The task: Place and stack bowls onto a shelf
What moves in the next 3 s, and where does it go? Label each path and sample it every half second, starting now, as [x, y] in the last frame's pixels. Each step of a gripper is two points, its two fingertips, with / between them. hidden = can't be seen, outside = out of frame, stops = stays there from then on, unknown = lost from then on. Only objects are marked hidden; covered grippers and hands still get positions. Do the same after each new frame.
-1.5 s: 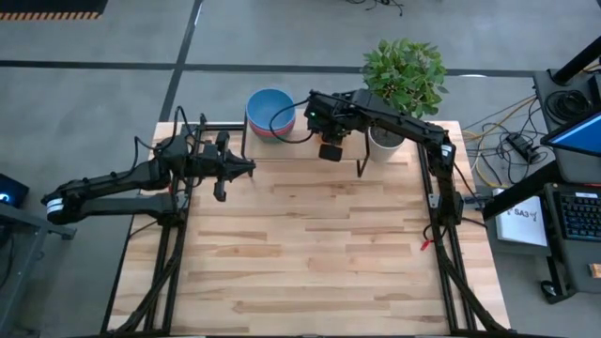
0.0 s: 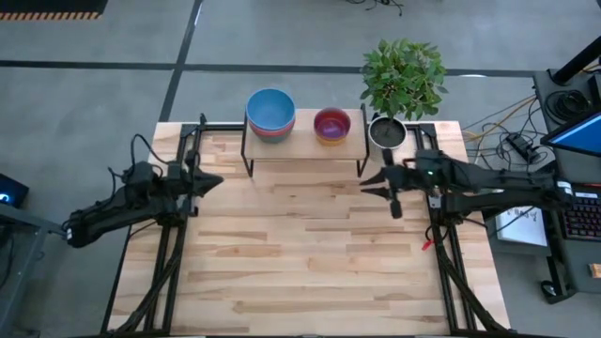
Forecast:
robot's left gripper: [223, 178]/[223, 178] [229, 181]/[229, 181] [236, 178]/[236, 178] stops
robot's right gripper: [358, 188]/[358, 184] [384, 195]/[383, 191] [384, 214]/[383, 210] stops

